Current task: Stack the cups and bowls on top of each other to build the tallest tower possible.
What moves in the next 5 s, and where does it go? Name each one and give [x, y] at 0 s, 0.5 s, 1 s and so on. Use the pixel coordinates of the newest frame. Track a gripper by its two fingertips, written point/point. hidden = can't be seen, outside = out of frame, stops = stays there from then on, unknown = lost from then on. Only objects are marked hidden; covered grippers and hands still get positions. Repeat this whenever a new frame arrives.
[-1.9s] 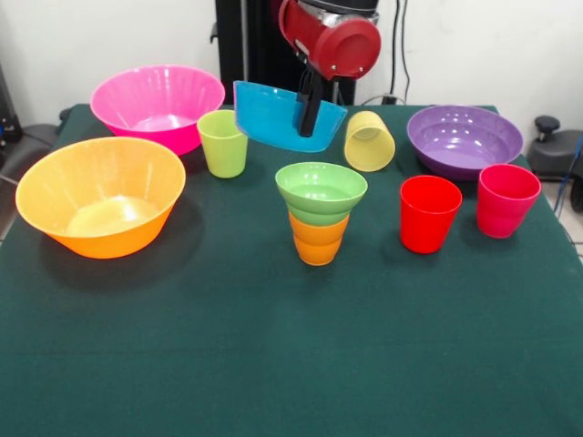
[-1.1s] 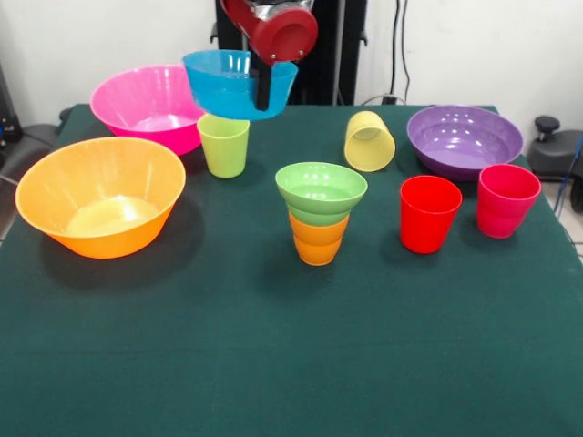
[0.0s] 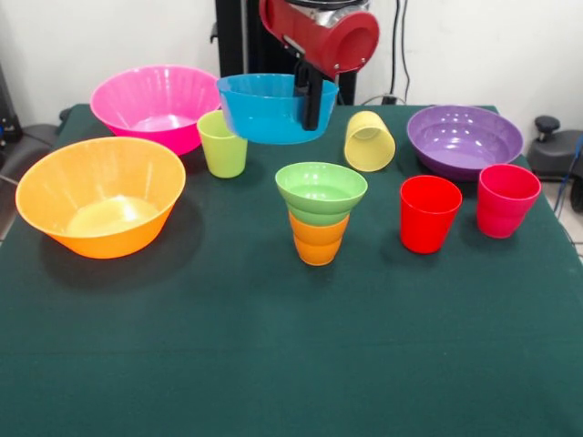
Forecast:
blue translucent bowl: [277, 108] [282, 123] [282, 135] [282, 142] [283, 144] [288, 144] [304, 144] [322, 144] [325, 142] [322, 143] [319, 145]
gripper: [297, 123]/[297, 123] [309, 135]/[309, 135] [308, 151]/[308, 151] [308, 161]/[308, 161] [310, 161]/[310, 161] [314, 161]/[314, 161] [328, 161]/[328, 161] [356, 161]/[356, 161] [357, 159]/[357, 159] [353, 160]/[353, 160] [348, 163]/[348, 163]

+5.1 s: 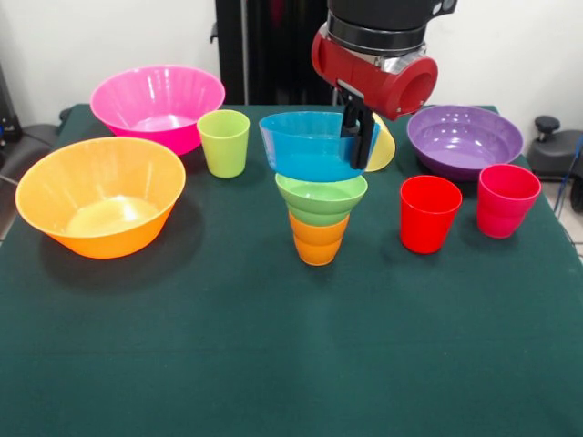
blue translucent bowl: [319, 146] [318, 148] [315, 151] [314, 150] [312, 150] [319, 149] [320, 149] [314, 152] [311, 155] [309, 159] [312, 161]
gripper: [348, 164]/[348, 164] [346, 165]/[346, 165] [342, 170]/[342, 170] [341, 168]/[341, 168] [338, 167]/[338, 167] [345, 166]/[345, 166] [348, 165]/[348, 165] [340, 169]/[340, 169] [336, 172]/[336, 172] [333, 174]/[333, 174] [338, 176]/[338, 176]

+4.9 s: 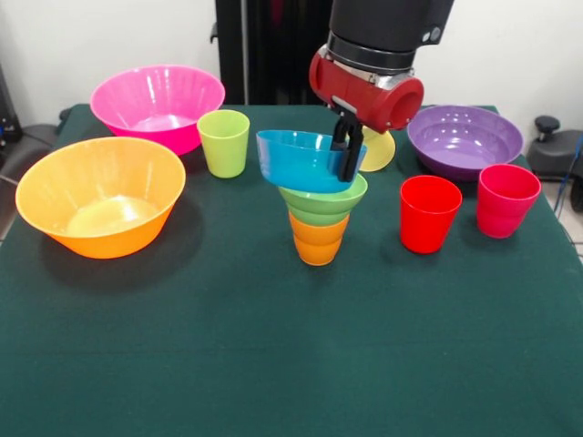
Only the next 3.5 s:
blue translucent bowl: [310, 161] [323, 161] [326, 161] [327, 161] [317, 161] [305, 162] [306, 164] [314, 166]
gripper: [335, 176]/[335, 176] [350, 176]/[350, 176] [356, 176]/[356, 176] [356, 176]/[356, 176] [345, 176]/[345, 176] [330, 177]/[330, 177] [329, 179]/[329, 179] [337, 181]/[337, 181]

